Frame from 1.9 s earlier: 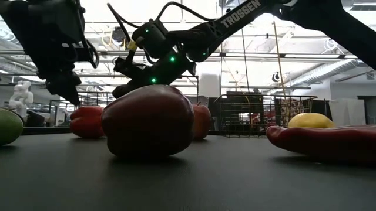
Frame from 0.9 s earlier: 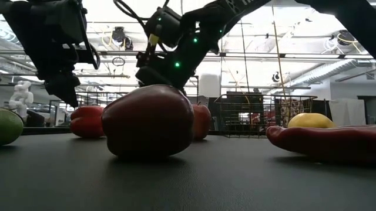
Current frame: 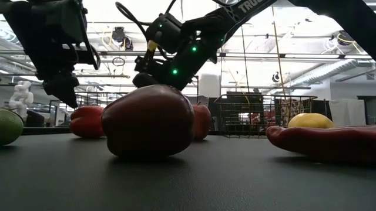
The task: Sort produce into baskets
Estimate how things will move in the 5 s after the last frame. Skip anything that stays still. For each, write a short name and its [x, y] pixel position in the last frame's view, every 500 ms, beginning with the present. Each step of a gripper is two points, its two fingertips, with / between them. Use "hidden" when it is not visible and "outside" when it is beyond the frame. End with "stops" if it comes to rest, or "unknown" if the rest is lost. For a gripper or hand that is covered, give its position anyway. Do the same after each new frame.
small yellow lemon: hidden hidden hidden hidden hidden hidden hidden [212, 57] [230, 62] [236, 97] [234, 125]
right gripper: [139, 131]/[143, 128] [144, 108]/[148, 106] [160, 77]/[164, 76] [154, 95]/[164, 100] [152, 115]/[176, 123] [155, 127]/[175, 132] [162, 119]/[180, 123] [198, 68]/[207, 73] [232, 61]/[229, 65] [239, 77]/[234, 79] [228, 66]/[227, 70]

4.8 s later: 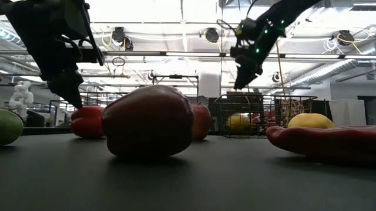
small yellow lemon: [237, 123] [231, 126] stops
red bell pepper: [90, 122] [90, 122] [90, 122] [90, 122] [90, 122] [90, 122] [90, 122] [93, 122] [111, 103] [142, 68] [155, 58]
left gripper: [79, 109]/[82, 107] [79, 109]/[82, 107] [80, 109]/[83, 107] [81, 109]/[84, 107] [81, 109]/[84, 107] [81, 109]/[84, 107] [81, 109]/[84, 107] [83, 98]/[86, 96] [88, 77]/[91, 75] [90, 58]/[93, 57] [89, 56]/[93, 54]
right gripper: [239, 88]/[235, 90] [204, 45]/[206, 52] [152, 73]/[152, 77] [119, 109]/[116, 113] [113, 117]/[107, 120] [113, 121]/[107, 124] [111, 121]/[107, 124] [113, 121]/[110, 123] [129, 100]/[127, 102] [157, 64]/[155, 66] [168, 63]/[167, 66]

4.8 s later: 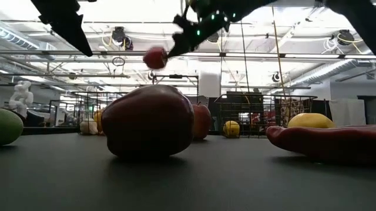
left gripper: [89, 56]/[92, 55] [90, 56]/[93, 54] [88, 58]/[92, 57] [74, 74]/[78, 72] [76, 90]/[81, 88] [93, 87]/[100, 83] [108, 79]/[114, 72] [107, 80]/[113, 73] [108, 79]/[113, 73] [109, 78]/[114, 73] [111, 71]/[115, 66]
right gripper: [167, 56]/[166, 58] [170, 75]/[168, 77] [169, 73]/[170, 76] [195, 67]/[197, 69] [245, 54]/[254, 54] outside outside outside outside outside outside

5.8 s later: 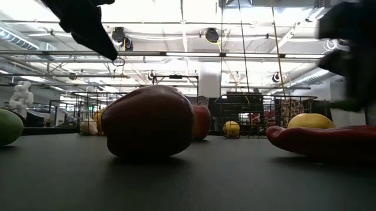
small green chili pepper: [349, 105] [214, 4] [161, 27] [147, 81] hidden hidden hidden hidden hidden hidden hidden
left gripper: [113, 60]/[117, 55] [113, 49]/[118, 43] [102, 37]/[106, 31] [95, 42]/[100, 36] [94, 42]/[99, 36] [98, 40]/[104, 33] [105, 42]/[112, 35] [127, 54]/[135, 50] [138, 64]/[147, 58] [143, 73]/[153, 66] [145, 82]/[156, 75]
right gripper: [351, 107]/[360, 110] [212, 8]/[216, 10] [157, 29]/[160, 31] [146, 82]/[149, 84] [150, 75]/[153, 77] [198, 50]/[201, 51] [227, 62]/[230, 64] [236, 73]/[239, 76] [240, 75]/[243, 77] [244, 74]/[247, 76] [248, 74]/[251, 77]

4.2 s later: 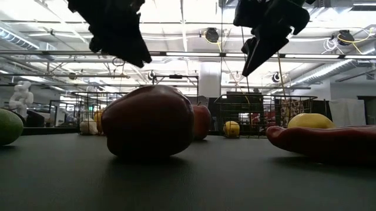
long red chili pepper: [336, 143] [336, 143] [336, 143] [336, 143] [336, 143] [336, 143] [336, 143] [336, 143] [336, 143] [334, 143] [301, 111]
left gripper: [142, 67]/[150, 61] [144, 77]/[154, 70] [146, 86]/[158, 78] [149, 96]/[162, 87] [144, 89]/[156, 81] [136, 88]/[146, 79] [135, 88]/[145, 78] [135, 87]/[145, 78] [135, 88]/[145, 79] [135, 88]/[145, 79] [132, 85]/[141, 76]
right gripper: [242, 74]/[245, 76] [246, 74]/[249, 76] [249, 74]/[253, 77] [253, 74]/[257, 77] [281, 76]/[292, 75] [316, 87]/[346, 81] [330, 87]/[375, 82] [349, 109]/[375, 108] [361, 141]/[375, 144] [354, 147]/[375, 152] [320, 118]/[340, 123]

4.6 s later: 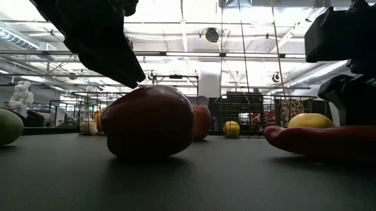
long red chili pepper: [334, 143] [293, 103] [252, 63] [214, 32] [188, 36] [162, 40] [142, 70] [139, 72] hidden hidden hidden
left gripper: [135, 88]/[145, 79] [131, 85]/[139, 76] [127, 82]/[134, 73] [123, 78]/[130, 70] [121, 74]/[127, 67] [118, 69]/[123, 64] [98, 76]/[103, 71] [95, 78]/[101, 73] [95, 72]/[100, 66] [100, 40]/[104, 34] [106, 18]/[110, 9]
right gripper: [352, 148]/[375, 154] [312, 110]/[331, 116] [271, 73]/[285, 78] [232, 43]/[243, 49] [199, 46]/[211, 52] [166, 49]/[179, 55] [145, 77]/[154, 83] [142, 85]/[153, 91] [152, 80]/[161, 85] [192, 44]/[201, 45] [246, 43]/[258, 39]

